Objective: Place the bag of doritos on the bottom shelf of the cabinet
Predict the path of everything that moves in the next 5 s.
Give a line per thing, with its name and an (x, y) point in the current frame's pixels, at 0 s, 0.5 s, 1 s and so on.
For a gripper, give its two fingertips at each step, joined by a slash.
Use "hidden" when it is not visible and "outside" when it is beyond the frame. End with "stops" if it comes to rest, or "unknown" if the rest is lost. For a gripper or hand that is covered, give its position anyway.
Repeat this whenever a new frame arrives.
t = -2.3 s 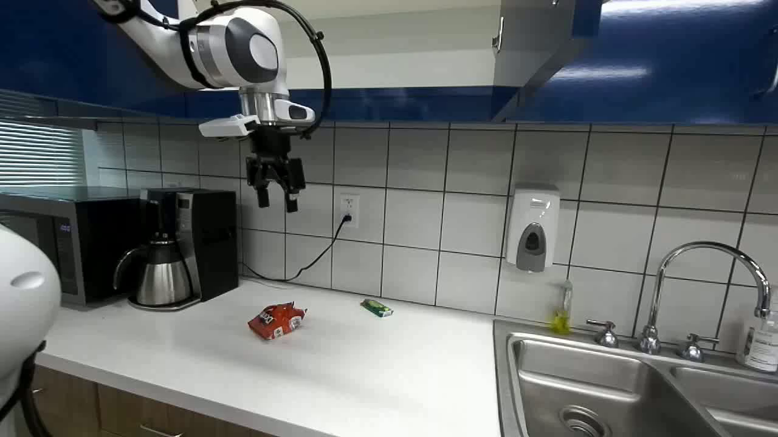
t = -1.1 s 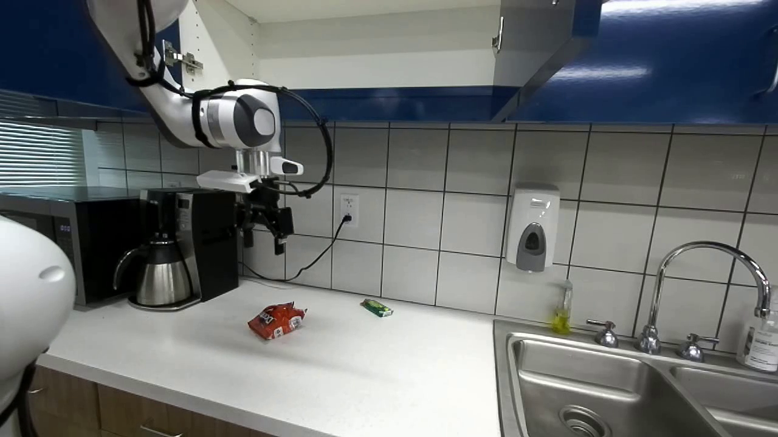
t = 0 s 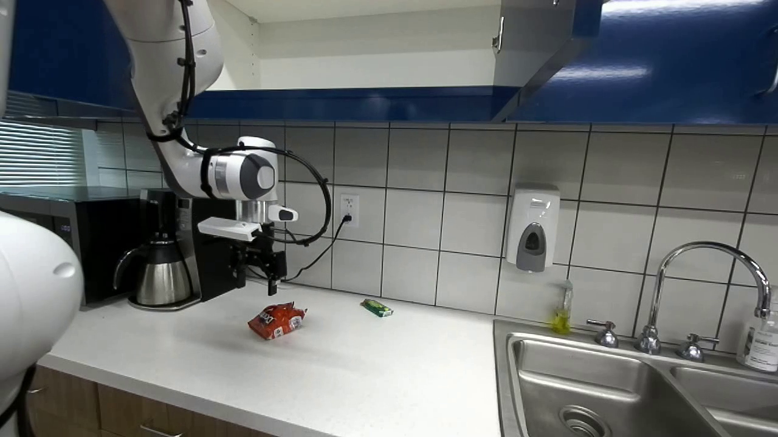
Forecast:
red Doritos bag: (277, 320) (277, 320) (277, 320) (277, 320) (277, 320) (278, 321) (280, 322) (284, 319) (288, 314) (292, 305) (288, 293)
gripper: (272, 293)/(241, 288) (282, 301)/(252, 296) (284, 306)/(255, 301) (288, 311)/(260, 307) (291, 314)/(263, 309) (292, 316)/(266, 312) (286, 318)/(275, 316) (281, 317)/(281, 317) (285, 315)/(285, 315) (292, 299)/(291, 299) (289, 288)/(289, 288)

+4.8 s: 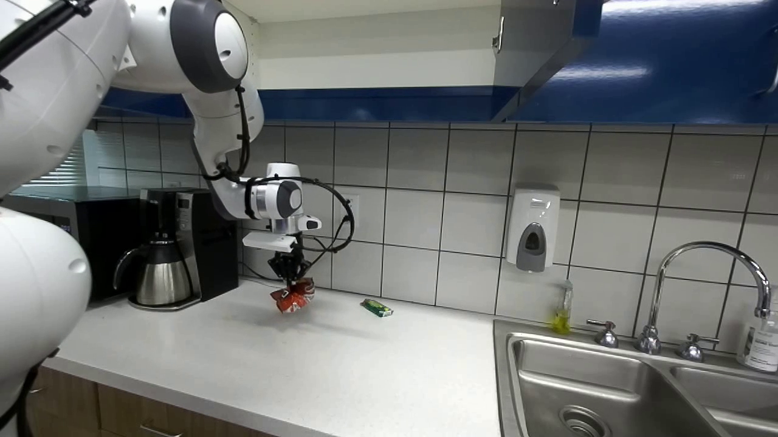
red Doritos bag: (293, 295) (280, 289) (255, 289) (231, 282) (230, 261) (235, 225) (233, 182) (236, 135) (241, 103) (252, 76) (269, 53)
gripper: (292, 292)/(291, 292) (280, 286)/(280, 286) (252, 285)/(252, 284) (227, 277)/(227, 277) (227, 258)/(227, 257) (230, 221)/(230, 221) (228, 178)/(228, 178) (231, 133)/(231, 133) (235, 97)/(234, 97) (245, 70)/(245, 71) (261, 49)/(260, 49)

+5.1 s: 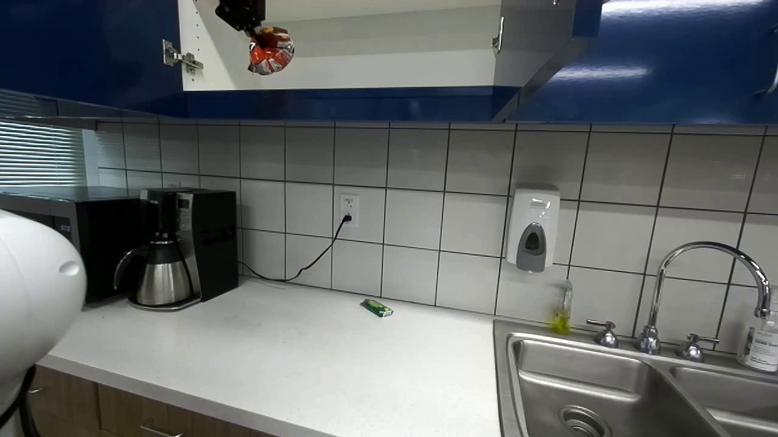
red Doritos bag: (271, 50) (294, 59) (315, 67) (335, 76) (344, 80) stops
gripper: (264, 48)/(264, 48) (288, 56)/(288, 56) (308, 65)/(308, 66) (330, 75)/(329, 76) (342, 80)/(334, 84) (347, 73)/(325, 83) (341, 61)/(317, 72) (329, 44)/(304, 56) (310, 33)/(284, 47) (290, 27)/(265, 45) (275, 56)/(248, 73)

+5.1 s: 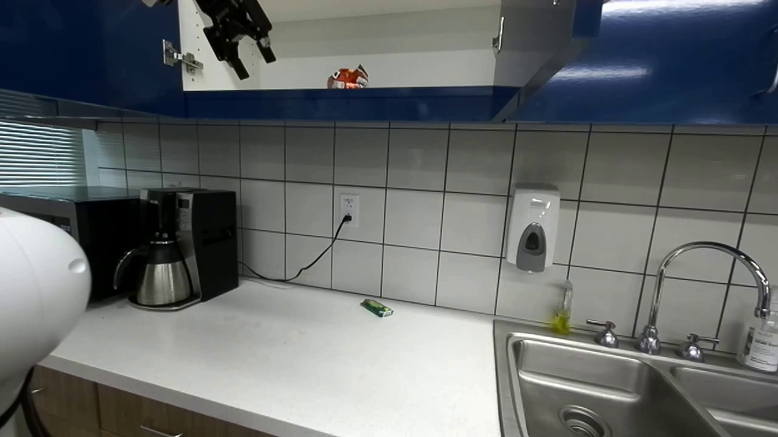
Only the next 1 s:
gripper: (273, 62)/(247, 77) (262, 103)/(234, 114) (246, 138)/(218, 146)

